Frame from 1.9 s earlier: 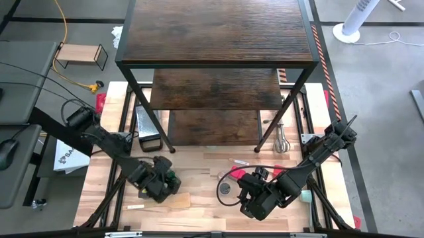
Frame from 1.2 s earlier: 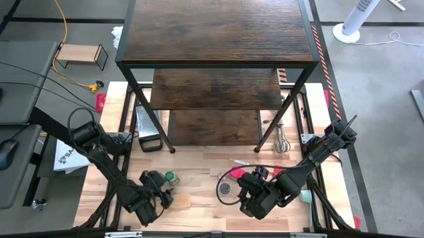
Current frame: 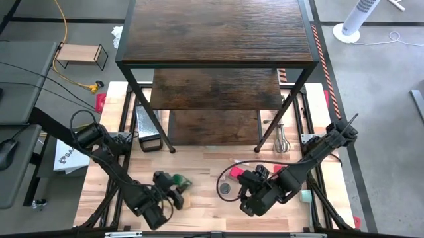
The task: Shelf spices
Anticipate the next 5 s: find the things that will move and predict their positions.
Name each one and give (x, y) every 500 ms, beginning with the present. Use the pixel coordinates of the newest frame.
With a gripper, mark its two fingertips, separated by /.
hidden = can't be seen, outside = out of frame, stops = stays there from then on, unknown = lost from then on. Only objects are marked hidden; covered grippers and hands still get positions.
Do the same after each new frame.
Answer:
green-capped spice jar: (182, 182) (197, 155) (180, 146) (184, 140) hidden hidden hidden hidden hidden (184, 132) (184, 132)
robot's left gripper: (182, 179)/(188, 185) (196, 152)/(204, 156) (178, 143)/(186, 144) (180, 138)/(188, 140) (178, 133)/(189, 135) (178, 129)/(190, 131) (180, 125)/(193, 127) (183, 118)/(195, 122) (189, 116)/(202, 122) (189, 157)/(190, 158) (193, 153)/(193, 153)
robot's right gripper: (238, 197)/(244, 184) (253, 184)/(260, 172) (254, 185)/(260, 172) (253, 185)/(259, 172) (252, 185)/(258, 172) (251, 186)/(257, 173) (251, 186)/(257, 172) (250, 185)/(257, 172) (250, 185)/(257, 172) (248, 180)/(255, 168) (245, 172)/(253, 162)

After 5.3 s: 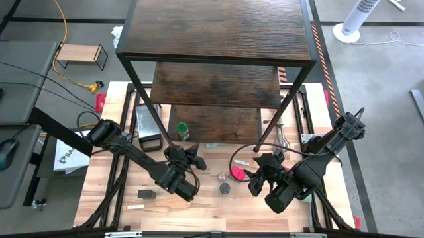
robot's left gripper: (197, 144)/(197, 144) (198, 135)/(198, 135) (197, 127)/(197, 127) (195, 118)/(195, 118) (190, 146)/(190, 146) (156, 172)/(156, 172) (151, 177)/(151, 177) (154, 174)/(154, 174) (155, 173)/(155, 173) (155, 174)/(155, 174) (167, 176)/(167, 176)
robot's right gripper: (243, 170)/(252, 159) (243, 170)/(252, 160) (243, 170)/(252, 160) (243, 171)/(252, 160) (242, 174)/(249, 164) (191, 161)/(191, 161) (188, 141)/(188, 141) (188, 136)/(188, 136) (186, 124)/(186, 124) (204, 149)/(204, 149) (243, 186)/(243, 186)

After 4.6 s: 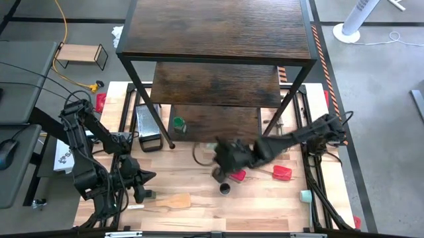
black-capped spice jar: (225, 188) (225, 188) (225, 188) hidden hidden hidden hidden hidden (219, 183) (211, 179) (207, 175)
robot's left gripper: (156, 174)/(156, 174) (172, 178)/(172, 178) (194, 159)/(196, 165) (190, 166)/(192, 180) (172, 174)/(176, 186) (169, 175)/(176, 185) (181, 171)/(187, 181) (190, 173)/(195, 184) (194, 176)/(195, 190) (207, 168)/(205, 183) (207, 174)/(205, 183)
robot's right gripper: (212, 157)/(212, 157) (249, 188)/(249, 188) (260, 189)/(263, 184) (233, 190)/(236, 175) (222, 195)/(224, 180) (223, 196)/(224, 182) (225, 196)/(226, 183) (224, 197)/(225, 185) (222, 190)/(224, 181) (208, 182)/(211, 172) (203, 180)/(206, 170)

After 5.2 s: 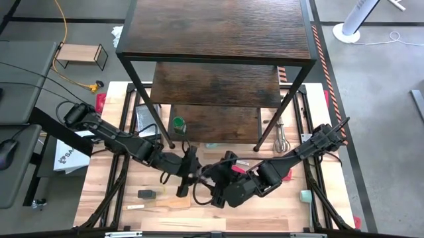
black-capped spice jar: (206, 175) (202, 152) (198, 133) (196, 128) (194, 128) (193, 130) stops
robot's left gripper: (209, 173)/(207, 181) (191, 143)/(196, 147) (201, 127)/(207, 130) (197, 126)/(203, 128) (192, 124)/(204, 128) (189, 119)/(202, 123) (182, 102)/(195, 107) (196, 159)/(193, 172) (174, 169)/(174, 181) (146, 185)/(145, 197) (149, 183)/(151, 195)
robot's right gripper: (202, 182)/(207, 167) (231, 150)/(242, 134) (235, 140)/(246, 124) (235, 141)/(246, 125) (235, 142)/(246, 125) (235, 141)/(246, 125) (234, 135)/(246, 121) (231, 148)/(241, 132) (235, 175)/(242, 159) (242, 178)/(246, 161) (237, 185)/(241, 169)

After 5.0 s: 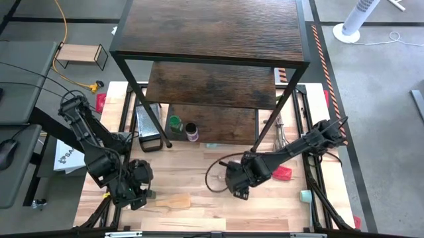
red-lidded spice tin: hidden hidden hidden hidden (209, 164) (208, 163) (207, 161) (206, 161) (208, 165) (209, 170) (193, 160)
robot's left gripper: (149, 183)/(151, 195) (147, 184)/(150, 195) (147, 185)/(149, 196) (155, 178)/(155, 190) (188, 162)/(188, 175) (206, 160)/(207, 173) (212, 165)/(213, 178) (210, 159)/(211, 172) (213, 165)/(212, 179) (213, 166)/(213, 176) (191, 158)/(195, 165)
robot's right gripper: (237, 185)/(241, 169) (234, 178)/(240, 165) (231, 179)/(239, 167) (232, 178)/(238, 171) (207, 173)/(209, 162) (213, 174)/(212, 163) (213, 174)/(211, 162) (210, 168)/(210, 157) (212, 173)/(213, 162) (211, 177)/(212, 166) (231, 165)/(238, 147)

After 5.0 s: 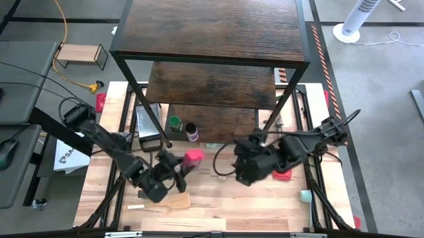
black-capped spice jar: (191, 132) (191, 132) (187, 130) (184, 128) stops
red-lidded spice tin: (193, 160) (209, 135) (199, 132) (197, 130) (198, 132) (199, 134) (200, 136) (200, 136) (200, 135) (200, 133) (199, 132)
robot's left gripper: (191, 158)/(195, 165) (207, 134)/(214, 139) (197, 133)/(204, 136) (194, 129)/(201, 132) (194, 131)/(209, 136) (194, 125)/(209, 132) (203, 147)/(208, 161) (201, 172)/(201, 172) (207, 152)/(207, 152) (207, 139)/(207, 139) (202, 159)/(202, 159)
robot's right gripper: (231, 165)/(238, 147) (231, 155)/(242, 138) (233, 155)/(243, 138) (232, 155)/(243, 137) (231, 155)/(242, 138) (230, 152)/(242, 135) (230, 151)/(242, 134) (230, 148)/(242, 131) (231, 148)/(243, 131) (232, 147)/(244, 130) (225, 158)/(228, 152)

